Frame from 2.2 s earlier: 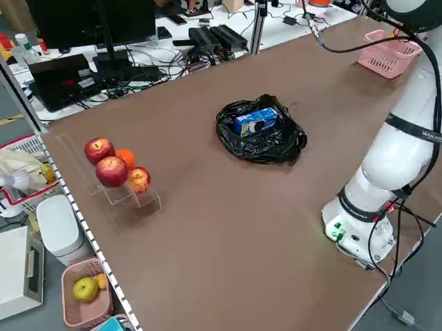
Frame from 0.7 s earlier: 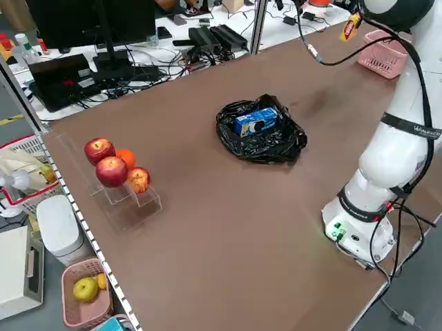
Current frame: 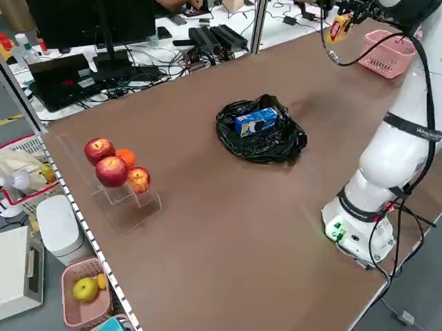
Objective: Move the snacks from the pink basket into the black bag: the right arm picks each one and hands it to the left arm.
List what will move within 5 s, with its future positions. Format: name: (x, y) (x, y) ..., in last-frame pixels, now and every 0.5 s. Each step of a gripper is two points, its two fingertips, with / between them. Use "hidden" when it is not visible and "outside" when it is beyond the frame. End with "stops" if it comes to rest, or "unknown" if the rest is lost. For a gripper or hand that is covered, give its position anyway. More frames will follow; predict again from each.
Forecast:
yellow snack box: (339, 28) (337, 29) (335, 30) (333, 31) (331, 32) (330, 31) (324, 34) (301, 50) (278, 66) (271, 96) (264, 115)
left gripper: (304, 17)/(311, 12) (310, 19)/(319, 14) (317, 21)/(326, 15) (323, 23)/(334, 17) (330, 27)/(338, 20) (333, 29)/(339, 23) (327, 33)/(331, 28) (298, 50)/(302, 43) (270, 66)/(274, 59) (259, 97)/(260, 89) (251, 116)/(251, 108)
right gripper: (341, 19)/(347, 28) (340, 21)/(345, 28) (338, 22)/(343, 29) (336, 23)/(342, 30) (335, 24)/(340, 31) (334, 24)/(340, 32) (334, 23)/(342, 31) (337, 22)/(351, 28) (340, 21)/(360, 26) outside outside

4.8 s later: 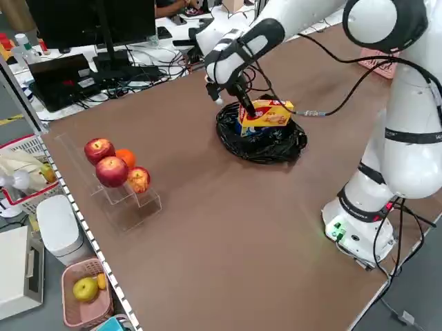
yellow snack box: (266, 114) (262, 118) (258, 122) stops
left gripper: (252, 116)/(252, 108) (250, 117)/(250, 109) (249, 119)/(249, 110) (247, 111)/(248, 102) (246, 89)/(247, 80) (245, 67)/(247, 58) outside outside outside outside outside
right gripper: outside outside outside outside outside (383, 38)/(399, 42) (382, 39)/(395, 43) (380, 41)/(389, 44) (380, 42)/(388, 45) stops

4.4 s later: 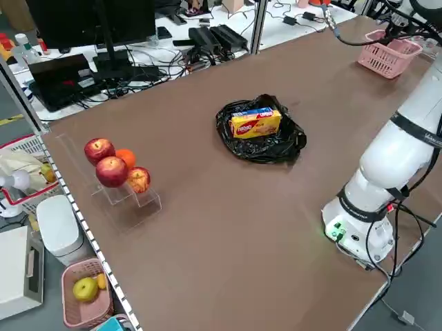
right gripper: (381, 43)/(389, 46) (382, 45)/(390, 48) (382, 46)/(390, 49) (383, 47)/(391, 50) (382, 47)/(391, 51) (381, 48)/(390, 53) (381, 49)/(390, 54) stops

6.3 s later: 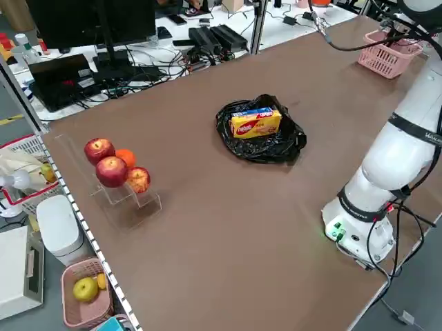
teal snack packet: hidden hidden (399, 47) (399, 40) (394, 34) (390, 27) (384, 22) (375, 17) (366, 12) (357, 11) (353, 11)
left gripper: (276, 8)/(279, 6) outside outside outside outside outside (299, 9)/(303, 7) outside outside outside outside
right gripper: (385, 52)/(389, 54) (386, 48)/(391, 51) (388, 45)/(393, 47) (389, 38)/(394, 40) (388, 31)/(393, 34) (387, 25)/(392, 28) (384, 19)/(388, 23) (376, 14)/(380, 19) (369, 9)/(372, 15) (359, 9)/(363, 14) (355, 9)/(359, 14)

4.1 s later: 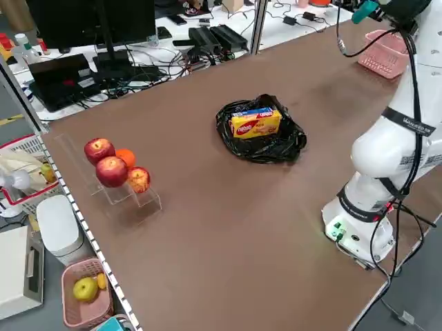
teal snack packet: (365, 11) (355, 12) (353, 11) (352, 11) (352, 10) (352, 10) (352, 10) (347, 10) (340, 11) (315, 26) (287, 57)
left gripper: outside outside outside outside (347, 7)/(359, 8) (349, 6)/(358, 7) (350, 5)/(357, 6) (347, 5)/(352, 7) (342, 6)/(347, 8) (317, 20)/(321, 20) (288, 51)/(293, 48)
right gripper: (367, 8)/(371, 14) (357, 9)/(361, 14) (354, 9)/(359, 14) (354, 9)/(358, 14) (353, 9)/(357, 14) (353, 9)/(358, 15) (353, 8)/(358, 15) (354, 9)/(358, 16) (355, 10)/(358, 17) (357, 9)/(362, 17) (359, 8)/(365, 17)

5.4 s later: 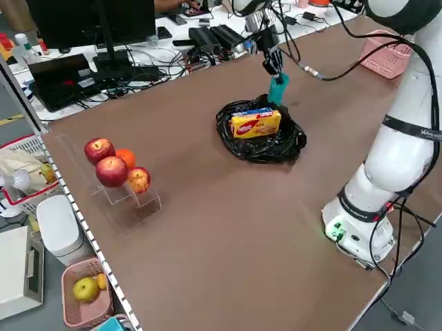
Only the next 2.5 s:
teal snack packet: (278, 89) (270, 109) (262, 122) (254, 133) (245, 145) (245, 145)
left gripper: (278, 83)/(282, 80) (271, 104)/(275, 101) (261, 95)/(267, 90) (251, 79)/(259, 72) (241, 63)/(251, 53) (242, 40)/(257, 32)

